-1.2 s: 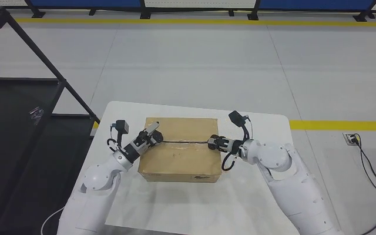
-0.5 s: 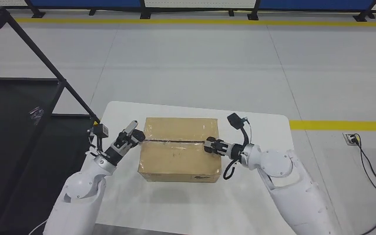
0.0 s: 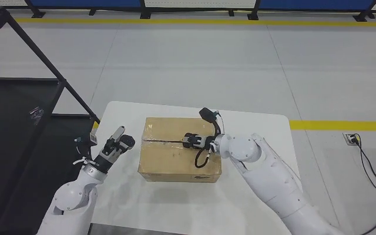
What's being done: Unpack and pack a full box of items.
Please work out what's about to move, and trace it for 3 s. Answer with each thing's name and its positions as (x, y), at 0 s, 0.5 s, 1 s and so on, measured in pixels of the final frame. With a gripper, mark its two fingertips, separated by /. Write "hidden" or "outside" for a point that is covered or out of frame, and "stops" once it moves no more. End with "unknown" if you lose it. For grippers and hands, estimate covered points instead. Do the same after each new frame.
robot's left gripper: (131, 139)/(122, 127) (127, 141)/(116, 130) (124, 144)/(112, 134) (125, 145)/(113, 135) (129, 142)/(118, 132) (130, 140)/(120, 129) (126, 137)/(115, 126)
robot's right gripper: (182, 139)/(182, 139) (167, 138)/(168, 138) (149, 135)/(149, 135) (154, 134)/(154, 134) (168, 137)/(169, 137) (191, 137)/(191, 137) (208, 133)/(208, 133)

